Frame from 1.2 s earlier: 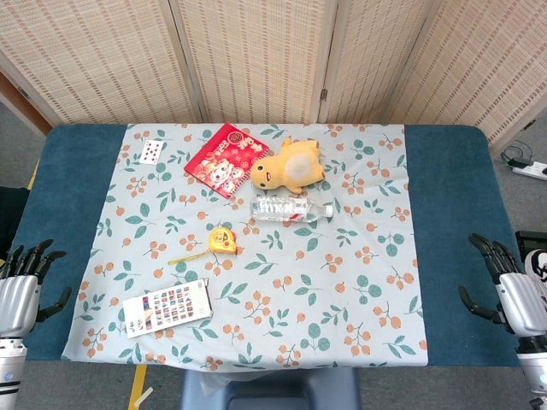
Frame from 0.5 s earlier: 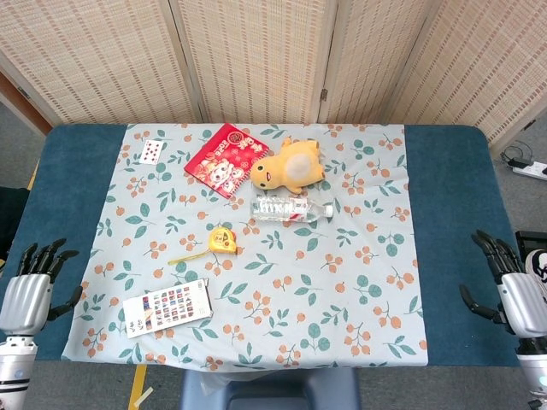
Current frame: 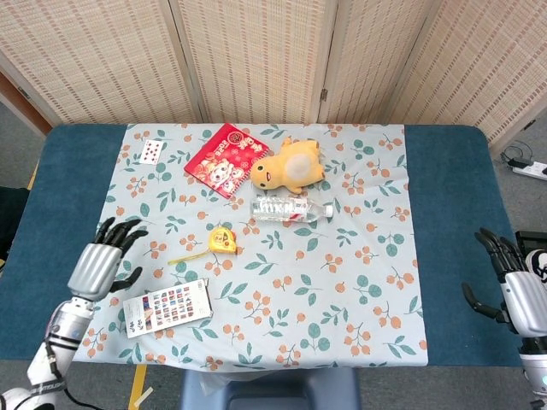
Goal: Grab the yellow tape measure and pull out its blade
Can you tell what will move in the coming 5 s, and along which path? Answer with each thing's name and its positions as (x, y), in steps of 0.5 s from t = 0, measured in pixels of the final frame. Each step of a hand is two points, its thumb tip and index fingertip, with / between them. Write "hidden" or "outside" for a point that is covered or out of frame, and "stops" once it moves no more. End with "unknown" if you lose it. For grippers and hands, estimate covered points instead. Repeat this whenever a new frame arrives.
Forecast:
yellow tape measure: (222, 241) (222, 241) (222, 241) (223, 241) (229, 238) (247, 237) (266, 239) (272, 239) stops
left robot hand: (140, 268)/(147, 232) (198, 261)/(213, 220) (218, 258)/(231, 221) (219, 255)/(228, 224) (225, 251)/(231, 223) (245, 252)/(249, 222) (263, 254)/(266, 222) (270, 255)/(272, 222) stops
right robot hand: (463, 284)/(475, 233) (463, 281)/(474, 231) (467, 283)/(479, 233) (468, 283)/(480, 234) (461, 282)/(473, 231) (406, 272)/(411, 222) (338, 262)/(334, 214) (305, 258)/(299, 212) (292, 254)/(286, 209) (289, 252)/(284, 207) (293, 248)/(290, 202)

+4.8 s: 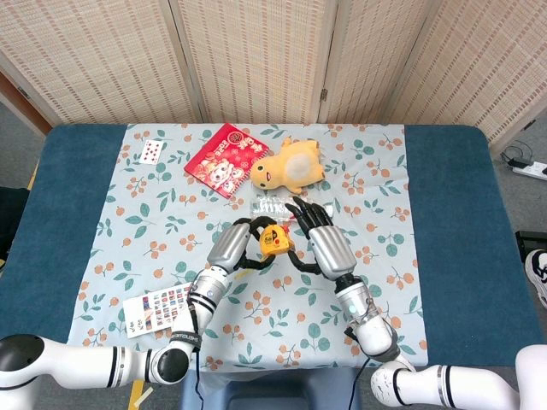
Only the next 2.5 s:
yellow tape measure: (275, 240) (272, 238) (271, 237) (267, 236) (251, 233) (231, 230)
left robot hand: (273, 255)/(276, 223) (271, 254)/(273, 221) (269, 252)/(271, 220) (266, 251)/(267, 220) (250, 248)/(251, 217) (230, 244)/(230, 215)
right robot hand: (290, 250)/(286, 205) (297, 243)/(297, 197) (297, 242)/(296, 223) (301, 241)/(300, 234) (324, 235)/(323, 229) (363, 226)/(363, 220)

